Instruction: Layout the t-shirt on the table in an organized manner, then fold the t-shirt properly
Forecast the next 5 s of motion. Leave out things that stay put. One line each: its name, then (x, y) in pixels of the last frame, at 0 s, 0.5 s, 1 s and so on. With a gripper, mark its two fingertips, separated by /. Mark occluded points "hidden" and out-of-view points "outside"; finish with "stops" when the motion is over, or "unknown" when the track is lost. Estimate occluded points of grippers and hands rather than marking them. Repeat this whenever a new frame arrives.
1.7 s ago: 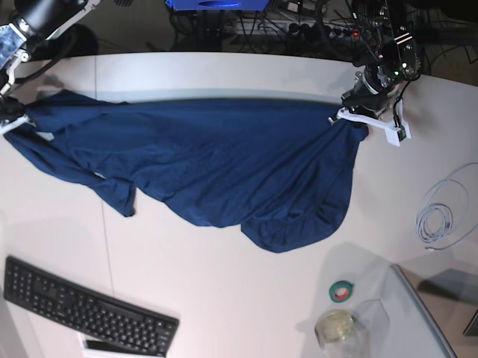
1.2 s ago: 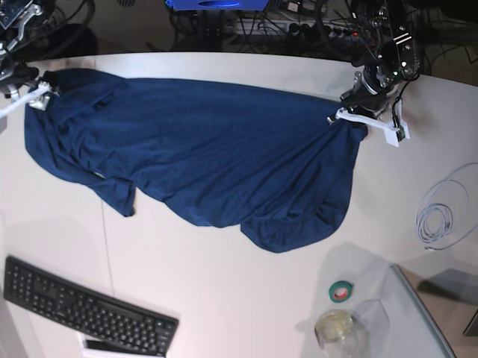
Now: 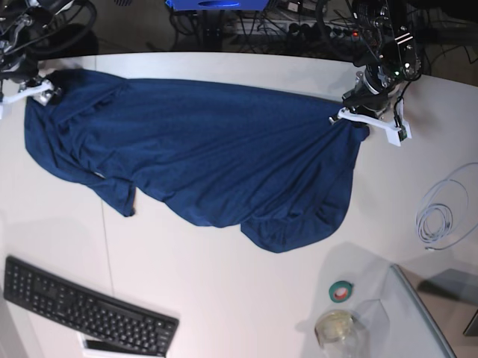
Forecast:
blue t-shirt: (203, 149) (202, 159) (202, 168) (188, 207) (150, 271) (146, 276) (173, 239) (183, 228) (185, 223) (189, 210) (191, 202)
robot's left gripper: (355, 123)/(354, 123) (354, 123)/(354, 123) (358, 175)/(357, 175) (307, 281)/(306, 281) outside outside (336, 184)/(335, 184) (341, 189)/(340, 189) (341, 156)/(340, 156) (353, 131)/(352, 131) (353, 121)/(352, 121)
robot's right gripper: (56, 103)/(35, 87) (71, 109)/(57, 101) (41, 126)/(39, 126) (51, 271)/(49, 270) outside outside (53, 169)/(51, 169) (46, 163)/(45, 163) (55, 132)/(54, 132) (70, 114)/(68, 114) (69, 102)/(67, 102)

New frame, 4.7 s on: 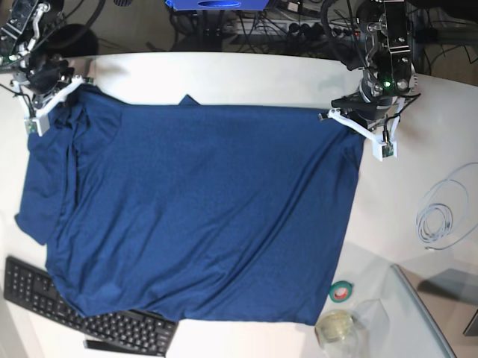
blue t-shirt: (190, 205) (191, 200) (192, 196) (193, 192) (194, 189) (194, 186) (198, 180) (202, 173) (205, 168) stops
robot's left gripper: (353, 127)/(352, 128) (360, 118)/(360, 118) (382, 119)/(369, 124) (368, 152)/(365, 153) (332, 173)/(332, 173) (348, 146)/(347, 146) (374, 164)/(374, 164) (394, 148)/(394, 148) (409, 136)/(409, 136) stops
robot's right gripper: (70, 108)/(68, 108) (70, 104)/(68, 103) (71, 98)/(69, 98) (69, 114)/(47, 113) (85, 204)/(67, 200) (72, 172)/(65, 169) (63, 202)/(42, 202) (46, 236)/(23, 231) (53, 226)/(29, 222) (62, 222)/(38, 218) (58, 226)/(56, 225)

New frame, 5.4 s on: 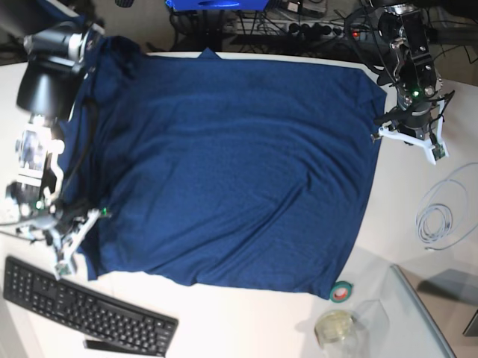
blue t-shirt: (220, 170) (222, 166) (225, 164) (228, 164) (225, 165) (220, 168) (220, 167) (223, 163) (223, 163) (223, 163) (219, 168)
robot's left gripper: (409, 140)/(409, 140) (410, 148)/(410, 148) (401, 143)/(401, 143) (384, 135)/(384, 135) (384, 131)/(384, 131) (382, 126)/(382, 126) stops
robot's right gripper: (77, 244)/(76, 244) (167, 137)/(166, 138) (112, 219)/(87, 225) (102, 242)/(84, 233) (100, 233)/(98, 232) (70, 284)/(69, 284) (207, 226)/(205, 228) (157, 252)/(129, 253) (147, 223)/(120, 221) (129, 215)/(128, 215) (112, 247)/(110, 247)

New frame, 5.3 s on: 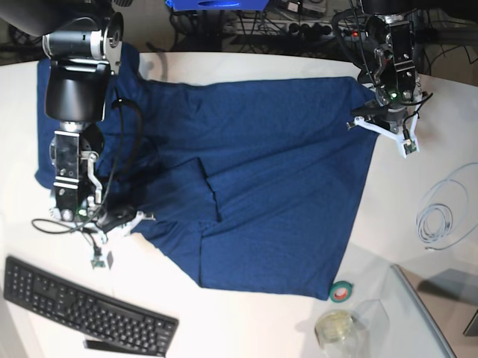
blue t-shirt: (217, 172) (215, 172) (215, 172) (217, 172) (217, 174) (216, 178) (212, 182) (207, 184) (212, 188) (216, 190) (212, 188)
robot's left gripper: (384, 127)/(383, 127) (386, 127)/(386, 127) (386, 127)/(386, 127) (386, 127)/(386, 127) (386, 127)/(386, 127) (390, 127)/(389, 127) (392, 128)/(391, 128) (399, 138)/(398, 138) (397, 130)/(397, 130) (385, 136)/(385, 136) (359, 131)/(358, 131)
robot's right gripper: (125, 230)/(114, 229) (118, 227)/(117, 227) (114, 251)/(106, 250) (87, 218)/(74, 213) (73, 234)/(72, 234) (60, 299)/(59, 298) (121, 350)/(120, 350) outside outside (129, 248)/(100, 249) (126, 212)/(116, 213)

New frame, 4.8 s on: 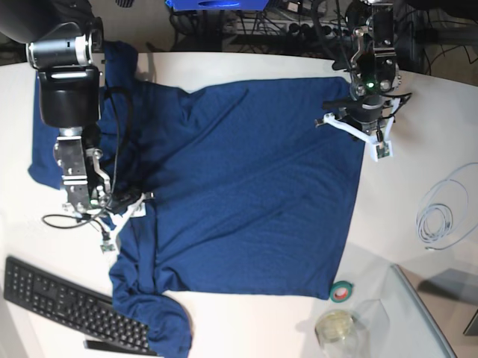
blue t-shirt: (211, 189) (214, 186) (214, 186) (214, 185) (203, 183) (180, 187) (170, 191) (170, 191) (177, 189) (184, 187) (185, 186)
robot's left gripper: (356, 135)/(356, 135) (369, 128)/(369, 128) (372, 134)/(372, 134) (372, 133)/(372, 133) (374, 133)/(374, 133) (375, 133)/(375, 133) (381, 137)/(381, 137) (327, 145)/(327, 145) (347, 123)/(347, 123) (393, 137)/(393, 137) (377, 100)/(366, 108)
robot's right gripper: (135, 213)/(106, 215) (102, 232)/(97, 232) (119, 220)/(91, 224) (121, 193)/(105, 196) (59, 242)/(58, 243) (21, 267)/(20, 266) (66, 259)/(32, 263) (141, 162)/(114, 170) (142, 137)/(136, 139) (179, 134)/(173, 137) (171, 139)/(165, 142)

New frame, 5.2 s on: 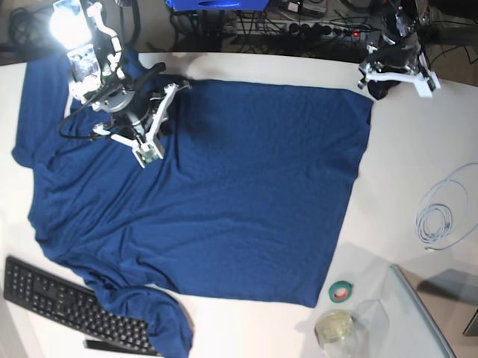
blue t-shirt: (185, 186) (185, 186) (185, 186) (185, 186) (185, 186) (185, 185) (188, 186) (192, 189) (193, 192) stops
robot's left gripper: (387, 87)/(375, 97) (374, 93)/(358, 107) (362, 99)/(358, 103) (358, 100)/(357, 101) (358, 103)/(358, 104) (363, 102)/(362, 103) (361, 105)/(360, 106) (364, 108)/(363, 109) stops
robot's right gripper: (166, 138)/(160, 141) (165, 139)/(159, 141) (160, 142)/(154, 144) (84, 130)/(51, 129) (41, 126)/(16, 120) (26, 125)/(14, 120) (10, 158)/(9, 158) (79, 209)/(78, 210) (178, 270)/(177, 271) (253, 225)/(252, 226) (318, 171)/(317, 172)

